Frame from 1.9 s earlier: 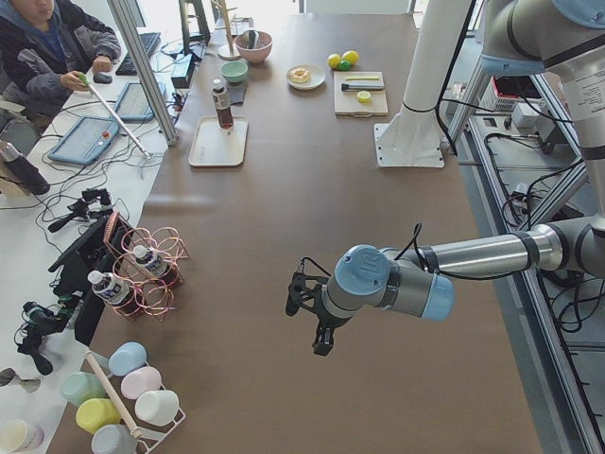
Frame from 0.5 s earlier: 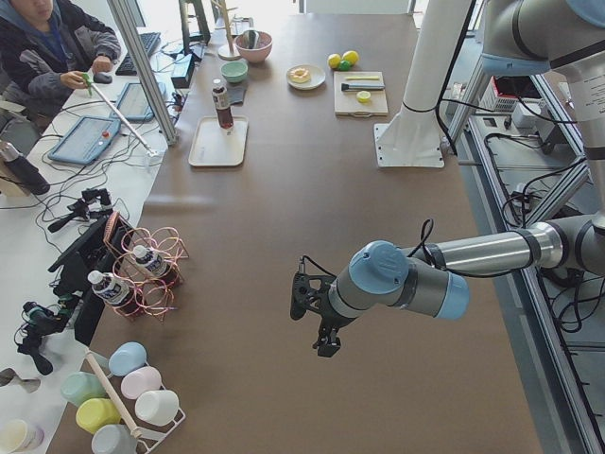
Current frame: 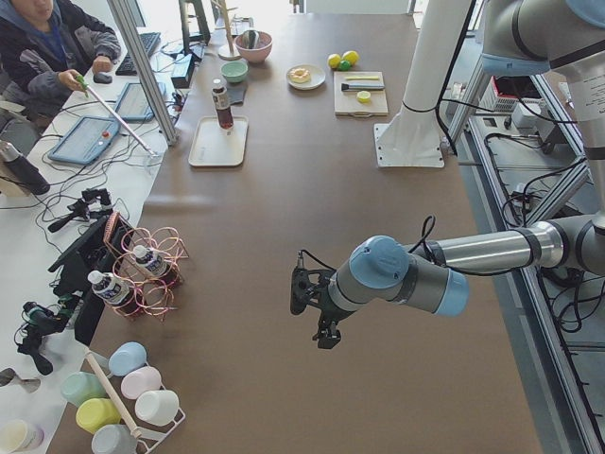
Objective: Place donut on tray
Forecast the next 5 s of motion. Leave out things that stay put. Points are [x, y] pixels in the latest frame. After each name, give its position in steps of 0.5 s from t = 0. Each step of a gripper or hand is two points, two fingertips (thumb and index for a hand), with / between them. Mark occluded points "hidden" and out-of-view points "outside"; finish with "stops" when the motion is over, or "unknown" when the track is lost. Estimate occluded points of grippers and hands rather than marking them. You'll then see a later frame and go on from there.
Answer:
glazed donut: [299, 74] [299, 74] [299, 74] [299, 74] [299, 74] [299, 74] [299, 74] [293, 75] [286, 76] [280, 78] hidden
round white plate: [305, 77] [305, 77] [305, 77] [305, 77] [305, 77] [305, 77] [305, 77] [299, 78] [291, 79] [284, 81] [282, 87]
robot's left gripper: [315, 337]/[316, 299] [315, 336]/[316, 298] [314, 335]/[315, 298] [314, 336]/[315, 299] [311, 333]/[312, 296] [310, 333]/[311, 296] [310, 333]/[311, 296] [310, 333]/[311, 296] [290, 316]/[294, 281] [261, 256]/[265, 225] [262, 187]/[263, 160]
robot's right gripper: [294, 12]/[290, 3] [297, 22]/[292, 13] [300, 40]/[297, 32] [299, 57]/[297, 49] [299, 62]/[298, 57] [300, 64]/[299, 59] [302, 66]/[301, 62] [301, 64]/[301, 64] [292, 64]/[292, 63] [285, 69]/[285, 69] [282, 79]/[282, 79]

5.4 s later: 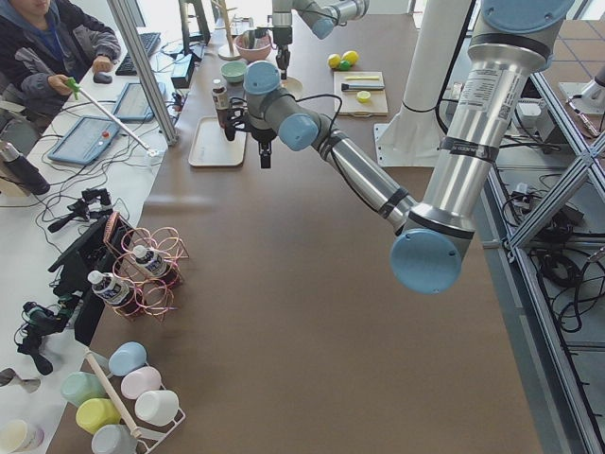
glazed donut: hidden hidden hidden [272, 101] [271, 99] [271, 101] [271, 102] [268, 108] [254, 123] [232, 137] [221, 138]
round white plate: [281, 91] hidden hidden [277, 105] [275, 103] [275, 104] [274, 105] [269, 111] [256, 125] [234, 139] [224, 141]
robot's left gripper: [269, 157]/[267, 133] [273, 140]/[270, 118] [279, 135]/[275, 115] [283, 129]/[279, 112] [285, 127]/[282, 114] [284, 121]/[284, 117] [284, 120]/[284, 119] [282, 124]/[282, 123] [267, 138]/[267, 137] [239, 154]/[239, 153] [226, 155]/[225, 155]
robot's right gripper: [282, 83]/[283, 83] [287, 89]/[287, 89] [287, 89]/[287, 89] [286, 89]/[287, 89] [286, 88]/[286, 88] [286, 88]/[286, 87] [287, 88]/[287, 87] [280, 81]/[286, 77] [276, 66]/[284, 62] [276, 58]/[282, 53] [275, 56]/[282, 51]

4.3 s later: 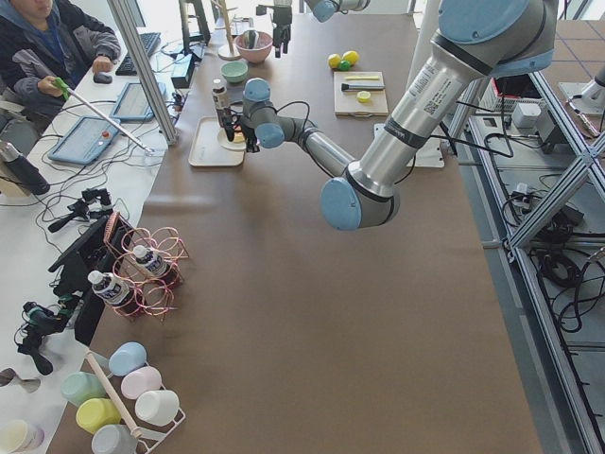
glazed donut: [236, 136] [225, 138] [214, 139] [203, 141] stops
round white plate: [238, 138] [228, 140] [218, 143] [209, 145] stops
hand on the left: [59, 79]/[62, 94] [62, 78]/[67, 94] [66, 78]/[72, 95] [69, 76]/[77, 95] [72, 70]/[84, 92] [77, 71]/[88, 91] stops
robot's left gripper: [249, 151]/[249, 150] [229, 153]/[228, 152] [225, 155]/[224, 155] [225, 155]/[224, 155] [225, 158]/[224, 157] [230, 161]/[221, 148] [241, 170]/[232, 152] [255, 195]/[253, 174] [254, 247]/[261, 221] [268, 303]/[278, 271] [274, 311]/[282, 277]
robot's right gripper: [276, 60]/[283, 55] [275, 57]/[281, 52] [277, 55]/[282, 49] [280, 49]/[283, 42] [283, 40]/[285, 32] [285, 38]/[286, 30] [287, 38]/[287, 30] [288, 36]/[288, 28] [288, 28]/[287, 20] [288, 22]/[288, 14] [288, 18]/[288, 9]

